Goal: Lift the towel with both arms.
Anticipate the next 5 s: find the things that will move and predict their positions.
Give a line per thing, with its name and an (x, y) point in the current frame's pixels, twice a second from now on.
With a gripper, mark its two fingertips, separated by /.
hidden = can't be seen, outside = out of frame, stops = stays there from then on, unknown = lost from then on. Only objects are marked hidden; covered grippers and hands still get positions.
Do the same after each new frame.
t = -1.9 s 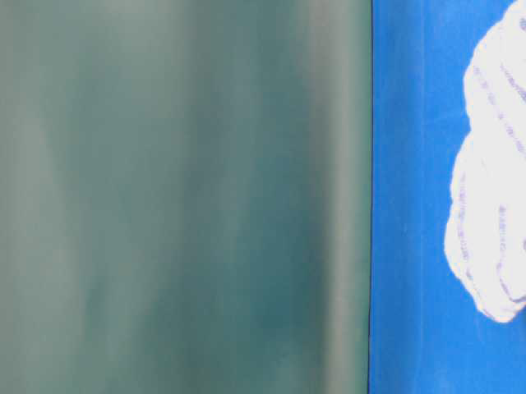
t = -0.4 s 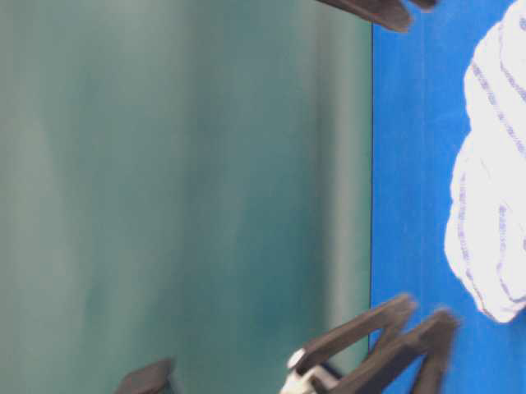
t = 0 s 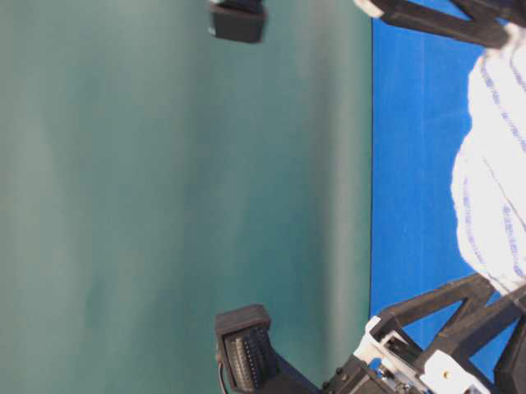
white towel with blue stripes: (501, 163) (478, 171) (454, 179) (220, 201) (28, 226) (33, 229) (390, 223) (482, 251) (495, 254) (495, 254) (495, 250)
left gripper: (491, 282)/(524, 292) (455, 289)/(476, 297) (419, 296)/(426, 301) (162, 331)/(169, 335) outside outside outside (131, 354)/(141, 360) (306, 357)/(334, 389) (485, 357)/(502, 392) (514, 341)/(523, 351)
right gripper: (505, 39)/(524, 18) (455, 51)/(468, 36) (404, 62)/(409, 55) (153, 71)/(157, 66) outside outside outside (129, 114)/(135, 108) (292, 129)/(311, 117) (486, 128)/(498, 107) (524, 132)/(524, 122)

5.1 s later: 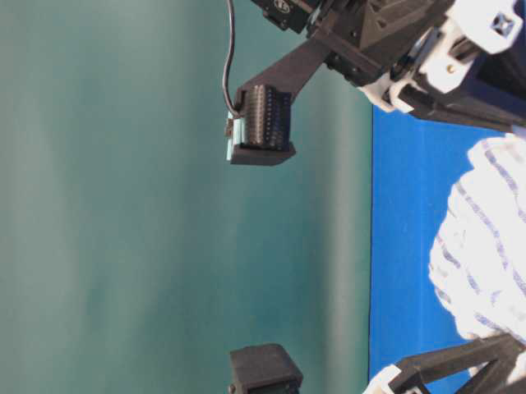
white towel with blue stripes: (495, 250) (490, 234) (238, 250) (153, 253) (71, 257) (188, 213) (418, 170) (483, 179) (483, 179) (484, 178) (485, 174)
left gripper: (514, 339)/(523, 346) (497, 359)/(503, 363) (167, 363)/(174, 367) outside outside outside outside (141, 286)/(152, 294) (308, 278)/(338, 292) (442, 285)/(488, 294) (491, 279)/(524, 281)
right gripper: (524, 133)/(524, 125) (475, 134)/(481, 127) (182, 146)/(187, 140) outside outside outside outside (121, 100)/(128, 93) (309, 80)/(327, 68) (472, 75)/(504, 63) (524, 78)/(524, 61)

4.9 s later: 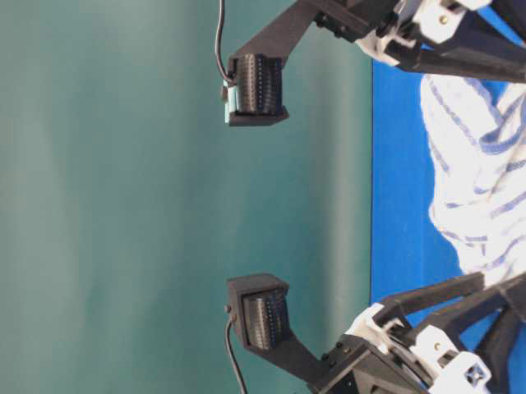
white towel with blue stripes: (485, 174) (473, 176) (385, 192) (167, 231) (60, 267) (124, 256) (468, 203) (478, 212) stops
left gripper: (482, 281)/(524, 282) (484, 279)/(491, 285) (319, 304)/(325, 309) (71, 324)/(76, 329) outside outside outside (164, 305)/(172, 313) (296, 309)/(324, 322) (449, 313)/(495, 331) (485, 315)/(507, 326)
right gripper: (524, 78)/(524, 57) (495, 84)/(499, 78) (384, 110)/(390, 103) outside outside outside outside (142, 114)/(150, 108) (280, 111)/(299, 106) (438, 108)/(467, 105) (469, 112)/(484, 107)

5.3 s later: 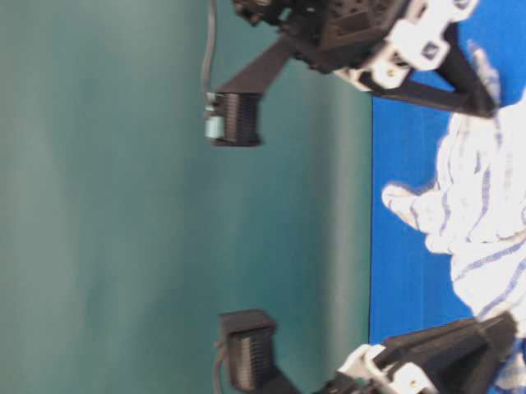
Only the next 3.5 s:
white towel with blue stripes: (482, 215) (379, 231) (146, 238) (92, 249) (313, 245) (477, 243) stops
left gripper: (508, 316)/(515, 323) (306, 335)/(313, 342) (84, 361)/(90, 367) outside outside outside (44, 343)/(50, 349) (159, 329)/(168, 336)
right gripper: (490, 115)/(496, 109) (282, 137)/(287, 131) (84, 135)/(89, 130) outside outside outside outside (132, 133)/(139, 127)

